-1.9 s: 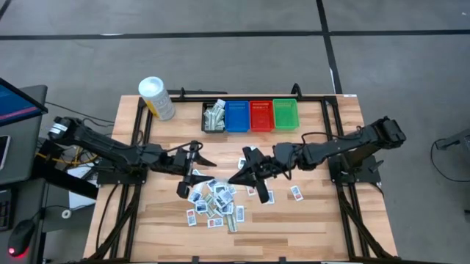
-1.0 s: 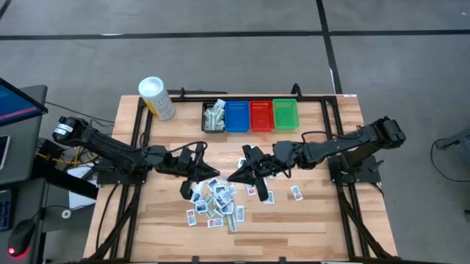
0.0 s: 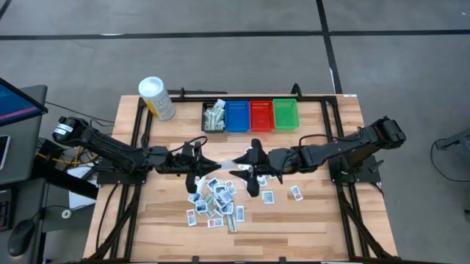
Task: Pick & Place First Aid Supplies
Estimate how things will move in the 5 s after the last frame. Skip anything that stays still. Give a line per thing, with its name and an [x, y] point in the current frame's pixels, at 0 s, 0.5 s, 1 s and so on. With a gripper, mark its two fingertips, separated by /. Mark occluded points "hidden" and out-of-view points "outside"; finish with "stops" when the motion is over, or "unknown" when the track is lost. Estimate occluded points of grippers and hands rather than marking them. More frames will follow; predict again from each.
wrapped adhesive bandage: [227, 165] [228, 165] [228, 166] [226, 165] [224, 164] [219, 153] [212, 128] [207, 114] [209, 115] stops
robot's left gripper: [221, 165]/[221, 166] [221, 166]/[221, 167] [221, 169]/[221, 169] [221, 169]/[221, 169] [217, 168]/[217, 168] [216, 156]/[216, 156] [201, 118]/[201, 118] [205, 113]/[205, 113] [210, 113]/[210, 113] [213, 115]/[215, 118] [220, 123]/[222, 126]
robot's right gripper: [229, 172]/[231, 163] [228, 165]/[229, 159] [229, 166]/[229, 163] [231, 167]/[232, 164] [241, 162]/[241, 162] [247, 160]/[247, 160] [247, 162]/[247, 162] [241, 142]/[241, 142] [238, 131]/[238, 131] stops

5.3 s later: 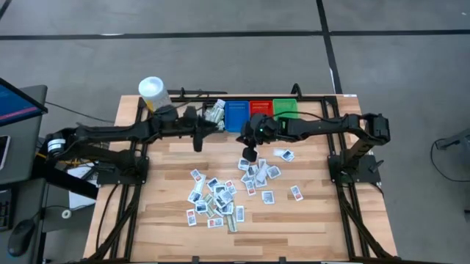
wrapped adhesive bandage: [231, 221] [231, 221] [231, 221] [231, 221] [231, 221] hidden hidden hidden hidden hidden [222, 204]
robot's left gripper: [218, 125]/[218, 128] [210, 155]/[210, 159] [204, 180]/[203, 184] [202, 183]/[201, 187] stops
robot's right gripper: [236, 141]/[236, 141] [230, 162]/[230, 162] [236, 206]/[236, 206] [234, 221]/[233, 220] [232, 236]/[230, 229] [234, 229]/[232, 222] [237, 220]/[236, 215] [241, 215]/[240, 212] [238, 216]/[238, 215] [234, 213]/[234, 213] [223, 209]/[223, 209]

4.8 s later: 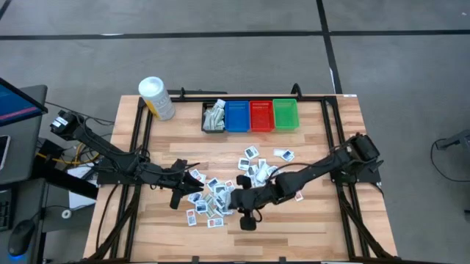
wrapped adhesive bandage: [228, 201] [214, 208] [213, 207] [211, 203] [209, 198] [209, 195] [209, 194] [212, 191] stops
robot's left gripper: [204, 185]/[203, 189] [204, 186]/[203, 190] [203, 191]/[202, 195] [207, 192]/[205, 198] [209, 192]/[206, 199] [207, 193]/[207, 196] [208, 191]/[208, 192] stops
robot's right gripper: [228, 207]/[228, 207] [217, 210]/[217, 210] [217, 209]/[217, 209] [215, 204]/[215, 204] [212, 196]/[212, 196] [212, 196]/[212, 196] [211, 195]/[210, 191] [212, 200]/[208, 187] [213, 195]/[212, 181] [211, 185]/[212, 176] [210, 186]/[210, 186]

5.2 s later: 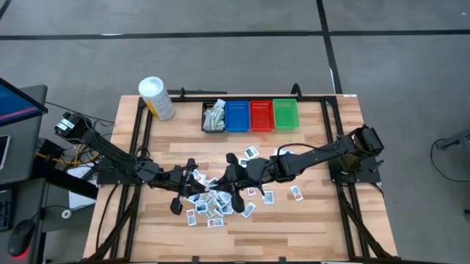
wrapped adhesive bandage: [213, 191] [213, 191] [213, 191] [213, 191] [214, 191] [214, 190] [214, 189] [215, 187] [216, 164] [218, 134] [213, 112]
robot's left gripper: [210, 190]/[209, 191] [210, 190]/[210, 191] [210, 190]/[210, 191] [210, 190]/[210, 191] [210, 190]/[210, 191] [210, 191]/[210, 191] [210, 191]/[210, 191] [210, 190]/[210, 191] [213, 167]/[213, 167] [216, 139]/[216, 140] [208, 115]/[208, 115]
robot's right gripper: [210, 187]/[210, 186] [210, 191]/[210, 184] [210, 189]/[210, 181] [211, 192]/[210, 184] [211, 190]/[211, 190] [211, 190]/[211, 190] [219, 185]/[219, 185] [230, 181]/[230, 180] [237, 166]/[237, 165] [242, 146]/[242, 146] [234, 127]/[234, 127]

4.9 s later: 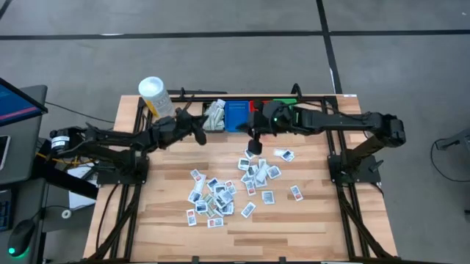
robot's left gripper: [208, 116]/[208, 116] [211, 120]/[211, 120] [211, 121]/[211, 121] [210, 120]/[213, 122] [215, 128]/[217, 130] [216, 151]/[215, 154] [217, 155]/[216, 158] [217, 169]/[216, 172] [210, 196]/[209, 197] [206, 209]/[205, 209] [196, 200]/[196, 200]
robot's right gripper: [236, 129]/[236, 128] [237, 126]/[237, 126] [238, 122]/[238, 122] [236, 123]/[236, 123] [238, 133]/[238, 133] [238, 141]/[237, 141] [237, 147]/[237, 147] [231, 157]/[231, 157] [226, 181]/[226, 180] [227, 191]/[227, 190] [225, 182]/[225, 182]

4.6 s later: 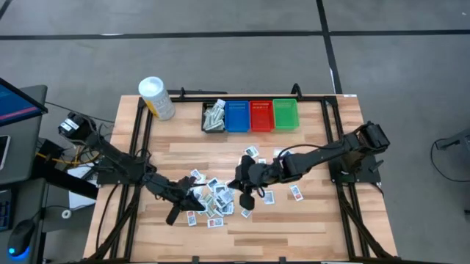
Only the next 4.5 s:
robot's left gripper: [204, 209]/[204, 210] [193, 198]/[193, 198] [190, 196]/[190, 197] [192, 191]/[192, 191] [195, 188]/[195, 189] [195, 184]/[196, 190] [195, 184]/[198, 191] [193, 179]/[197, 184] stops
robot's right gripper: [228, 188]/[228, 187] [224, 182]/[224, 181] [209, 189]/[209, 189] [211, 188]/[211, 188] [217, 189]/[217, 189] stops

